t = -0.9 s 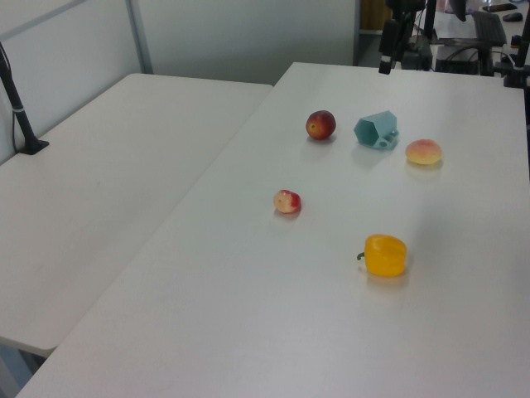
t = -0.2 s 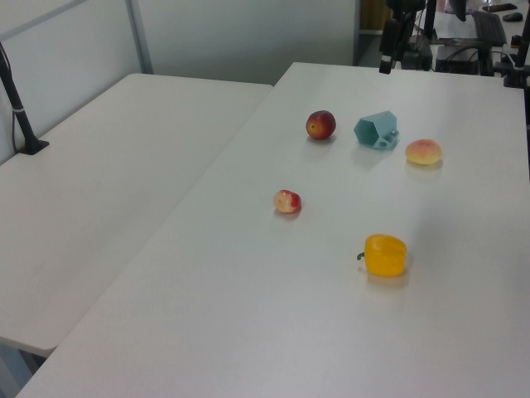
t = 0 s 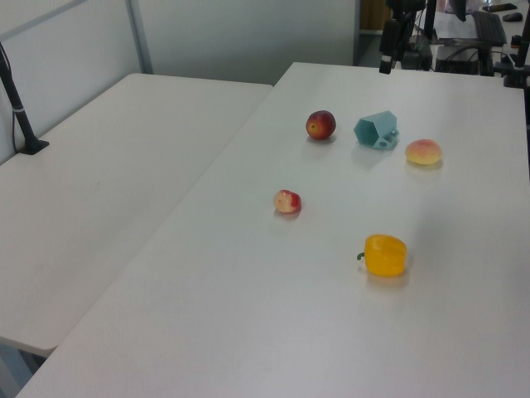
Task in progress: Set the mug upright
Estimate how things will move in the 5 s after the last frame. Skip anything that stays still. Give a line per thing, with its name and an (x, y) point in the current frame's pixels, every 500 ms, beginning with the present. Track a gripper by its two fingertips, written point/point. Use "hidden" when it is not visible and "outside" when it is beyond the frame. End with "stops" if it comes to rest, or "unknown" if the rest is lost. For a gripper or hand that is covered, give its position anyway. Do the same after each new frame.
teal hexagonal mug: (377, 131) (377, 131) (377, 131) (377, 131) (377, 131) (377, 131) (377, 131) (380, 129) (381, 125) (376, 121) (363, 104)
gripper: (396, 60)/(383, 72) (403, 55)/(390, 66) (416, 35)/(400, 49) (387, 65)/(365, 87) (363, 96)/(345, 121) (367, 112)/(351, 137) (382, 108)/(367, 135) (392, 110)/(383, 130) (388, 111)/(387, 113) (382, 114)/(380, 116) (364, 103)/(363, 104)

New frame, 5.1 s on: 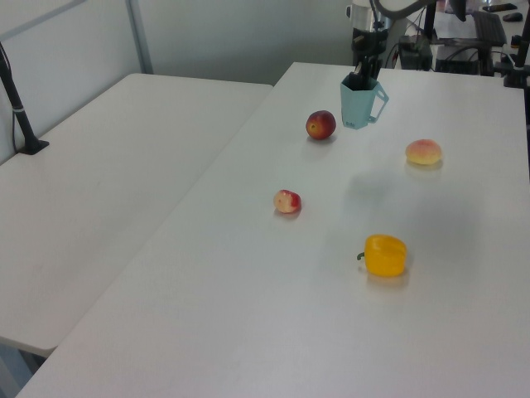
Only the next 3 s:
teal hexagonal mug: (361, 101) (360, 132) (365, 172) (365, 187) stops
gripper: (364, 103)/(362, 104) (358, 132)/(357, 133) (362, 171)/(362, 172) (361, 187)/(361, 189) (358, 173)/(355, 185) (374, 95)/(360, 110) (415, 41)/(399, 53)

